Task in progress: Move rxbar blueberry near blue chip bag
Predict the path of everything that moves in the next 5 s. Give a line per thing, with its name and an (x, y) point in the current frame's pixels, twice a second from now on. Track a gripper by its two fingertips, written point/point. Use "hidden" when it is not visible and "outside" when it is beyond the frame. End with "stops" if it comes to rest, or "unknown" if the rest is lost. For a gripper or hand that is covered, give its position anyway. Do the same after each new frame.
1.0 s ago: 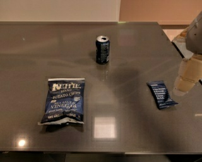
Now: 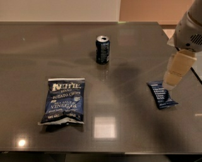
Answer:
robot gripper: (168, 88)/(168, 43) (158, 85)/(175, 49) (152, 87)/(185, 58) (150, 89)/(191, 67) (149, 87)/(191, 67) (148, 81)/(194, 71) (146, 81)/(193, 75) (142, 83)/(190, 80) (138, 85)/(187, 85) (146, 90)/(178, 90) (153, 95)/(169, 96)

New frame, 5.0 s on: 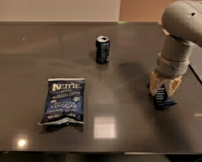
blue RXBAR snack bar: (161, 95) (161, 94) (161, 87) (153, 82) (139, 83) (125, 83) (113, 83) (105, 85) (99, 87) (97, 89) (97, 91)
robot gripper: (153, 95)/(169, 96) (154, 93)/(169, 94) (153, 87)/(169, 87) (145, 82)/(161, 81) (131, 82)/(147, 81) (118, 83)/(133, 81) (106, 83)/(120, 81) (98, 85)/(112, 82) (93, 87)/(106, 84) (91, 89)/(104, 85) (90, 89)/(104, 85)

